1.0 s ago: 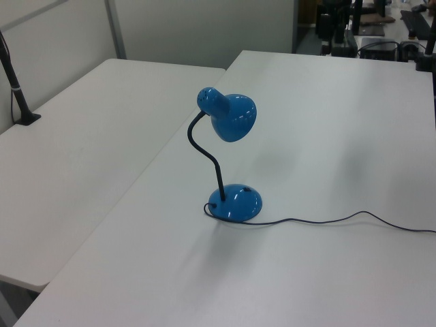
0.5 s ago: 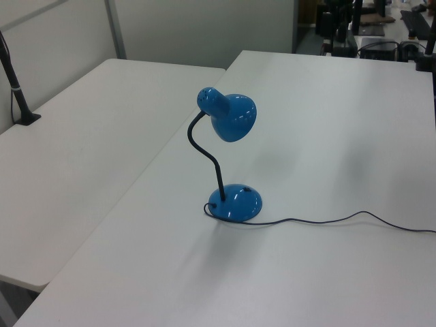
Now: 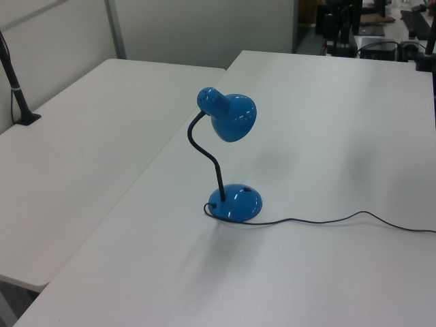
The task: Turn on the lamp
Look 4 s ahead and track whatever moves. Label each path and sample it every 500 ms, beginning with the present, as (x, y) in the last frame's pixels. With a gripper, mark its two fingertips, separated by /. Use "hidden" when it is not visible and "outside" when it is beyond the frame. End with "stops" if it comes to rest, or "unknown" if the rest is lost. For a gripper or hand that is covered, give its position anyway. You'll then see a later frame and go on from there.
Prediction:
gripper: (344, 44)/(332, 54) (337, 56)/(336, 58) (300, 95)/(300, 95) (268, 147)/(268, 147) (257, 176)/(257, 177) (247, 188)/(248, 188) (243, 189)/(244, 189) (251, 171)/(251, 171) (320, 92)/(320, 93)

